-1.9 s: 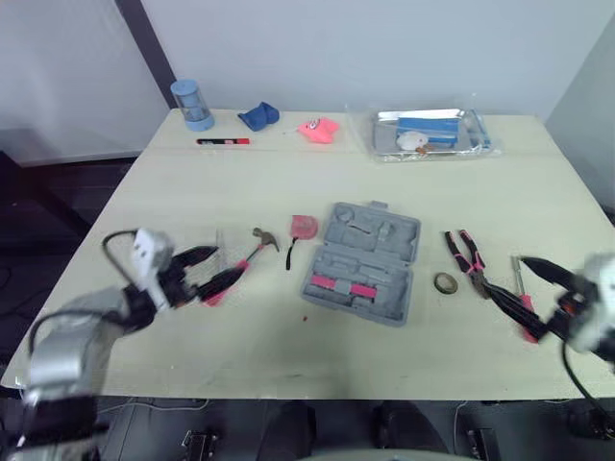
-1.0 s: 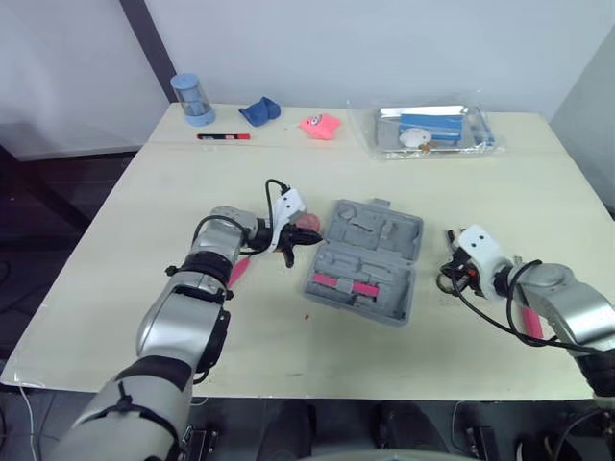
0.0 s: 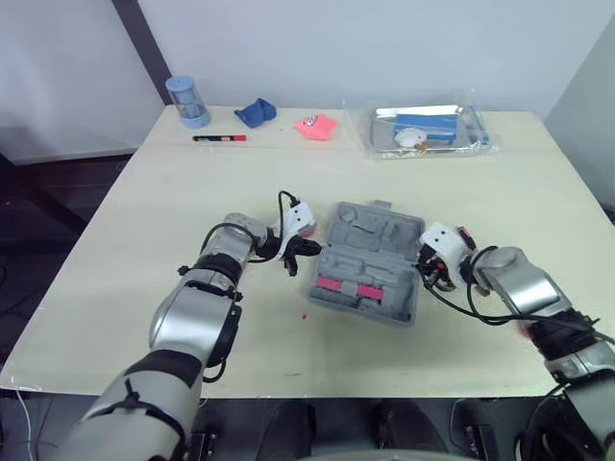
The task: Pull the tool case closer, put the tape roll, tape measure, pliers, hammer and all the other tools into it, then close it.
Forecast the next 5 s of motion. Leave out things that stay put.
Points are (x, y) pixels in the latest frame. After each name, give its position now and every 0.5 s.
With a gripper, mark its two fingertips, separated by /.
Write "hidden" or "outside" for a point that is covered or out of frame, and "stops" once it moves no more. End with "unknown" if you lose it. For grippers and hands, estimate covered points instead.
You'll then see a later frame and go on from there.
grey plastic tool case: (369, 263) (360, 282) (353, 311) (353, 324) (355, 332) (358, 339) (362, 344) (366, 350) stops
left gripper: (320, 246)/(322, 250) (315, 266)/(315, 270) (297, 305)/(297, 310) (297, 318)/(297, 322) (302, 323)/(302, 326) (306, 327)/(306, 330) (310, 332)/(310, 335) (314, 336)/(314, 339) (316, 335)/(316, 338) (311, 322)/(311, 325) (274, 260)/(277, 264)
right gripper: (419, 262)/(417, 266) (407, 279)/(405, 282) (401, 302)/(399, 305) (400, 311)/(398, 314) (401, 317)/(399, 320) (404, 323)/(402, 326) (408, 327)/(406, 330) (413, 332)/(411, 335) (422, 331)/(420, 334) (435, 324)/(433, 327) (464, 289)/(461, 293)

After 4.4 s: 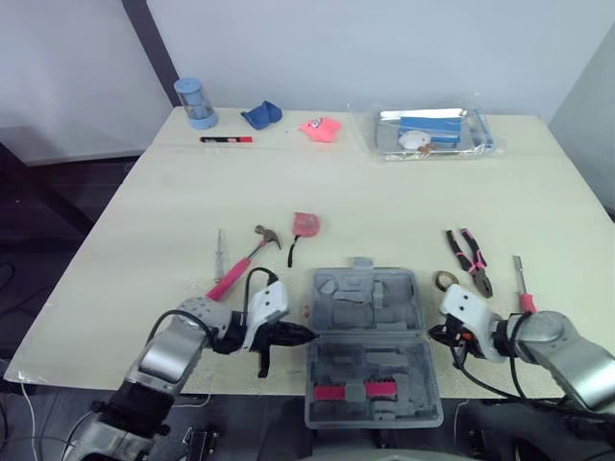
dark tape roll: (447, 281) (447, 281) (449, 283) (451, 283) (451, 283) (449, 281) (448, 280) (444, 276) (362, 274) (325, 280) (321, 285)
left gripper: (318, 334)/(318, 337) (281, 273)/(284, 276) (209, 292)/(226, 305) (200, 291)/(222, 313) (239, 270)/(247, 310) (258, 270)/(257, 319) (261, 277)/(260, 328) (264, 281)/(263, 332) (233, 279)/(241, 322) (219, 281)/(231, 320) (220, 281)/(232, 321)
right gripper: (429, 330)/(428, 333) (458, 296)/(456, 300) (554, 317)/(529, 336) (571, 303)/(541, 335) (501, 263)/(485, 301) (455, 260)/(453, 292) (445, 269)/(446, 290) (440, 268)/(440, 284) (359, 267)/(359, 283) (322, 272)/(322, 289) (318, 276)/(318, 295)

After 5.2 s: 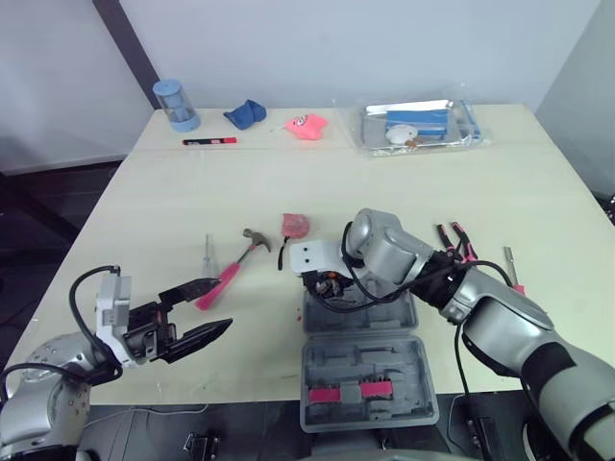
left gripper: (221, 280)/(233, 320) (223, 282)/(235, 320) (226, 283)/(238, 321) (229, 284)/(242, 322) (232, 285)/(245, 323) (235, 286)/(248, 324) (211, 289)/(235, 310) (177, 315)/(204, 330) (172, 309)/(200, 323) (184, 286)/(210, 305) (234, 263)/(245, 300)
right gripper: (317, 276)/(317, 296) (310, 254)/(302, 282) (306, 252)/(298, 279) (306, 264)/(300, 284) (305, 277)/(303, 288) (307, 281)/(306, 290) (367, 273)/(358, 288) (498, 306)/(468, 334) (549, 332)/(513, 354) (542, 306)/(506, 328) (513, 259)/(482, 289)

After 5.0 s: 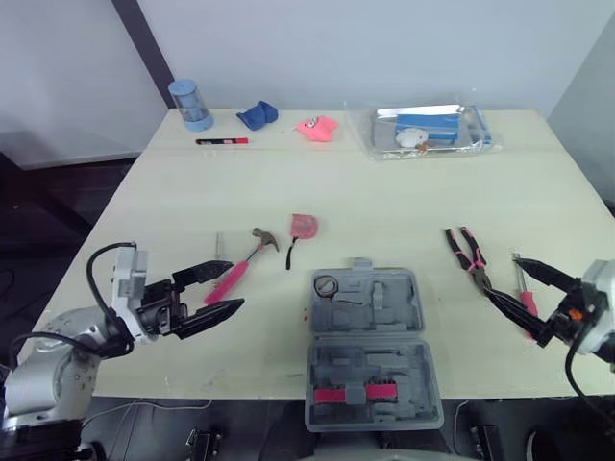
pink tape measure: (304, 227) (304, 227) (309, 225) (312, 225) (315, 225) (308, 230) (283, 286) (275, 298) (272, 305) stops
pink-handled hammer: (241, 266) (241, 266) (247, 264) (249, 263) stops
left gripper: (234, 263)/(245, 300) (223, 253)/(252, 270) (268, 253)/(295, 261) (292, 242)/(310, 247) (300, 238)/(306, 239) (300, 247)/(305, 248) (266, 309)/(271, 310) (261, 319)/(266, 320) (243, 318)/(263, 326) (236, 292)/(249, 325) (256, 282)/(258, 322)
right gripper: (513, 259)/(482, 289) (463, 237)/(438, 271) (438, 242)/(420, 286) (442, 253)/(426, 300) (448, 260)/(432, 307) (449, 264)/(433, 311) (447, 268)/(433, 316) (437, 276)/(430, 330) (431, 280)/(427, 339) (430, 281)/(425, 339) (433, 285)/(427, 344)

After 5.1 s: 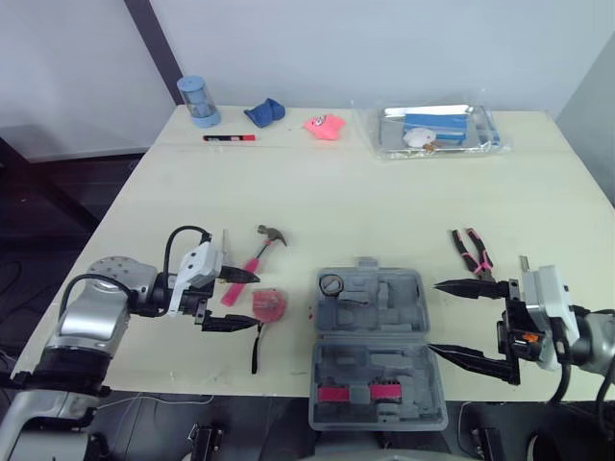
pink tape measure: (268, 306) (266, 307) (264, 309) (277, 300) (311, 274) (327, 269) (341, 272) (390, 295) (450, 323) (452, 323) (458, 328)
left gripper: (260, 280)/(260, 322) (265, 286)/(262, 327) (270, 291)/(265, 329) (283, 281)/(279, 318) (316, 253)/(315, 295) (334, 247)/(332, 291) (342, 249)/(341, 295) (316, 264)/(316, 316) (284, 289)/(277, 343) (291, 293)/(284, 348) (296, 294)/(289, 350)
right gripper: (433, 286)/(428, 346) (433, 285)/(427, 345) (432, 282)/(426, 342) (410, 276)/(406, 322) (353, 264)/(356, 277) (335, 263)/(340, 268) (337, 268)/(342, 271) (387, 293)/(392, 295) (447, 319)/(452, 322) (454, 317)/(455, 321) (476, 318)/(466, 325)

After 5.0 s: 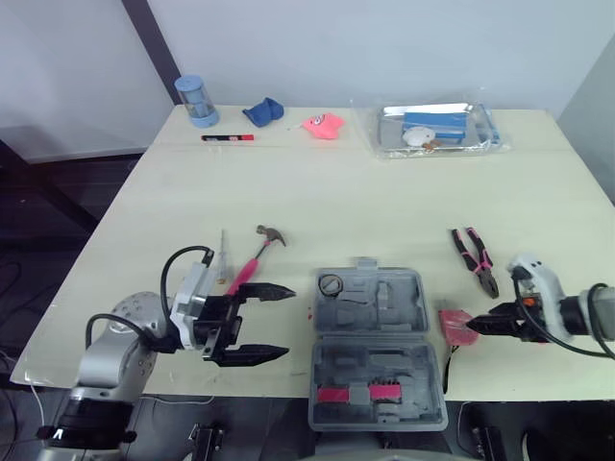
pink tape measure: (458, 328) (456, 327) (456, 326) (455, 324) (450, 318) (425, 292) (411, 285) (406, 285) (402, 286) stops
left gripper: (296, 294)/(289, 350) (296, 294)/(289, 350) (293, 296)/(287, 352) (290, 299)/(284, 355) (286, 299)/(282, 355) (279, 288)/(280, 341) (271, 285)/(274, 335) (269, 285)/(273, 335) (269, 286)/(274, 336) (270, 286)/(275, 336) (274, 283)/(278, 333)
right gripper: (476, 318)/(466, 325) (467, 300)/(470, 349) (459, 302)/(463, 346) (451, 304)/(457, 343) (441, 301)/(447, 336) (419, 276)/(424, 310) (407, 269)/(409, 303) (401, 269)/(403, 303) (397, 270)/(398, 303) (395, 270)/(394, 300) (394, 269)/(392, 290)

